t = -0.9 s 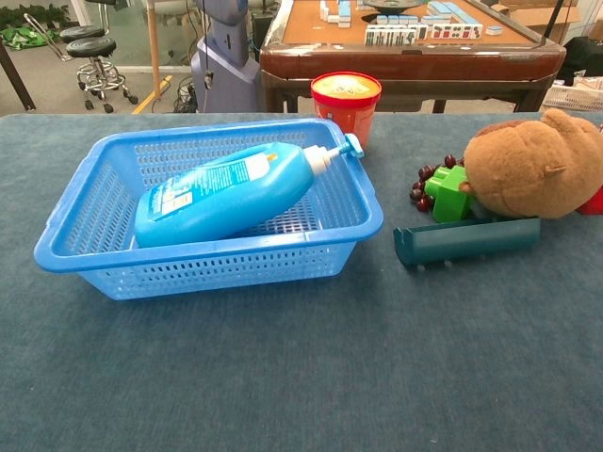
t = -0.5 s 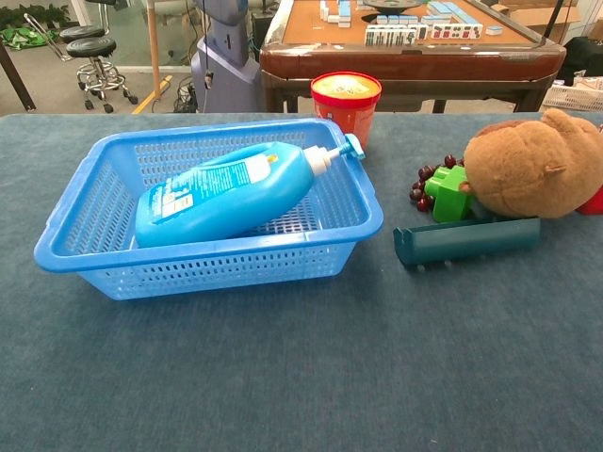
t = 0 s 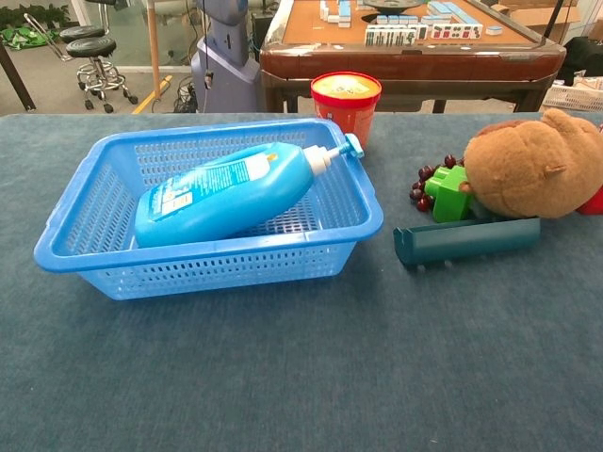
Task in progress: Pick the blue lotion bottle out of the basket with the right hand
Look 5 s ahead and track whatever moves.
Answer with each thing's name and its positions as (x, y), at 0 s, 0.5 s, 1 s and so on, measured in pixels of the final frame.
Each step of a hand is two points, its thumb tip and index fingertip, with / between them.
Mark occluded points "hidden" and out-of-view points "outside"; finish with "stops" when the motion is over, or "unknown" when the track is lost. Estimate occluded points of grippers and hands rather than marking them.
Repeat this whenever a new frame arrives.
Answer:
blue lotion pump bottle: (234, 191) (234, 191) (234, 191) (234, 191) (233, 190) (227, 182) (300, 130) (393, 35) (494, 39) (496, 97) (463, 111)
right robot hand: outside (503, 151)/(440, 88) (389, 165)/(341, 116) (328, 174)/(295, 134) (321, 176)/(304, 145) (310, 161)/(296, 133) (354, 66)/(343, 36) outside outside (533, 37)/(518, 6) outside

